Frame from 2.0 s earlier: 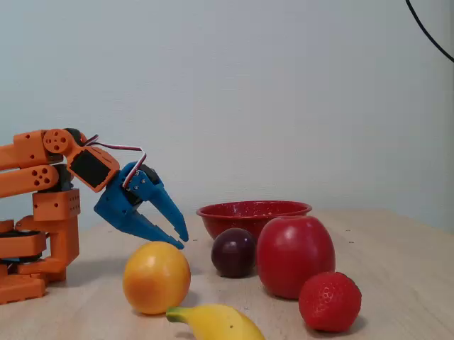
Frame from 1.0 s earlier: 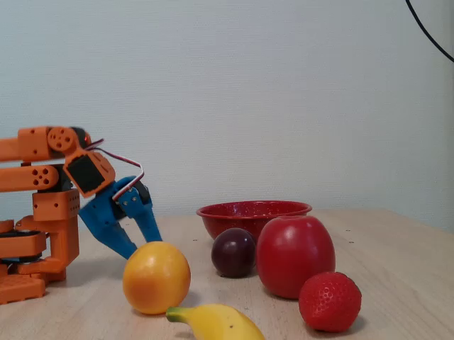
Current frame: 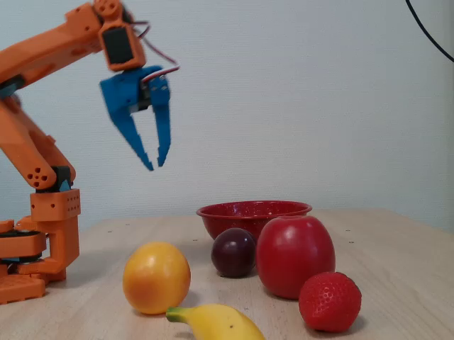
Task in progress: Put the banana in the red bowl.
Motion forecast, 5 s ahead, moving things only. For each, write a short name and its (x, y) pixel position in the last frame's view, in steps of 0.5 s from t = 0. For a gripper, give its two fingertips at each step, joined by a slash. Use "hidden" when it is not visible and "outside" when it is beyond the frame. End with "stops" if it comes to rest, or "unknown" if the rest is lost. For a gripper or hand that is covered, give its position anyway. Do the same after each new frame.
yellow banana: (220, 327) (220, 327) (220, 327) (220, 327) (220, 327) (220, 327) (220, 327) (220, 327) (217, 328) (210, 329) (193, 329)
blue robot gripper: (152, 170)/(160, 166) (196, 152)/(204, 146) (190, 189)/(212, 185) (183, 238)/(243, 221) (172, 304)/(311, 252) (149, 335)/(320, 309) (150, 339)/(336, 333) (152, 339)/(336, 339) (152, 339)/(297, 339) (153, 339)/(266, 339) (153, 339)/(245, 339)

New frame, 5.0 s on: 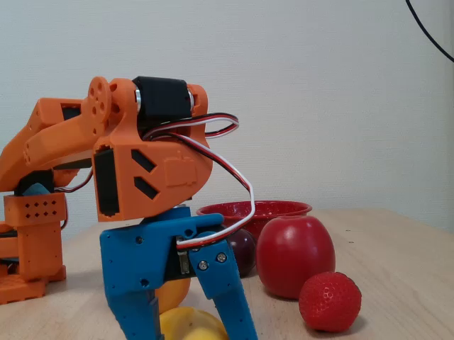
yellow banana: (193, 329) (188, 326) (192, 225) (227, 133) (222, 111) (222, 137) (234, 174) (259, 193) (242, 199) (226, 199) (230, 196)
blue robot gripper: (153, 339)/(245, 339) (152, 339)/(239, 339) (175, 237)/(266, 241) (224, 156)/(279, 141) (225, 130)/(258, 110) (226, 153)/(250, 135) (237, 189)/(258, 172) (243, 206)/(266, 183) (243, 182)/(255, 168) (238, 153)/(243, 147) (231, 144)/(234, 137)

